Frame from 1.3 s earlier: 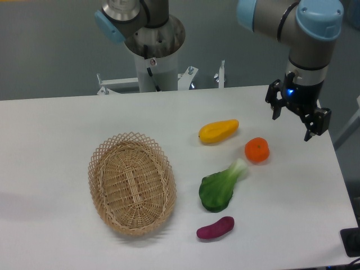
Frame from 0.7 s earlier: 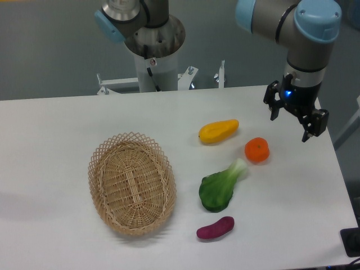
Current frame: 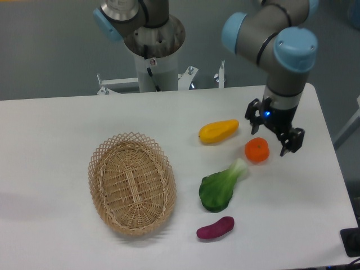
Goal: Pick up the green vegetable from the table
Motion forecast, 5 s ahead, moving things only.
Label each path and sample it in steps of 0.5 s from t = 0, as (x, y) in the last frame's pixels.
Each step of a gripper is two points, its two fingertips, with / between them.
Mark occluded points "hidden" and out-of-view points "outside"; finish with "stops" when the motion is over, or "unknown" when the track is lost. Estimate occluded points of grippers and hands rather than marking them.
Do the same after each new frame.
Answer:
green bok choy: (220, 187) (220, 187) (220, 187) (220, 187) (220, 187) (221, 188) (226, 187) (230, 182) (237, 175) (247, 166) (257, 157)
gripper: (282, 153)/(255, 133) (261, 165)/(237, 145) (252, 171)/(229, 153) (251, 172)/(229, 154) (247, 175)/(225, 156) (241, 171)/(233, 164) (245, 170)/(238, 164) (253, 163)/(246, 158) (256, 156)/(249, 151) (275, 138)/(267, 133) (279, 136)/(270, 131)

